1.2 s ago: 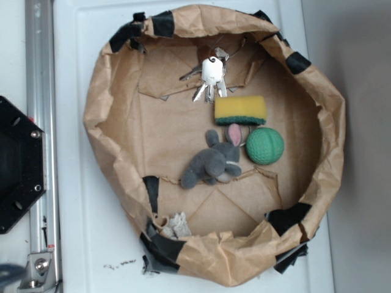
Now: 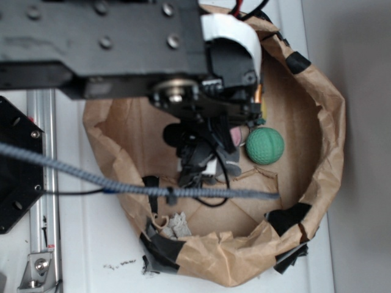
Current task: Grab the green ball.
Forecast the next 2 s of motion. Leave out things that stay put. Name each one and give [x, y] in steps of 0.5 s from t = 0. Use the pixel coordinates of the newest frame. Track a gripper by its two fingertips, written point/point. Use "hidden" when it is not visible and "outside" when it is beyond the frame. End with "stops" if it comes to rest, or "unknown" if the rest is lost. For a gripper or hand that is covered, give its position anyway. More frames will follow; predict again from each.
gray plush bunny: [213, 159] [213, 159] [213, 159] [206, 161] [197, 159]
yellow and green sponge: [240, 110] hidden hidden hidden [219, 104]
black robot gripper: [213, 139]/[221, 92] [236, 150]/[246, 105] [260, 160]/[271, 119] [247, 152]/[254, 116] [246, 137]/[257, 100]

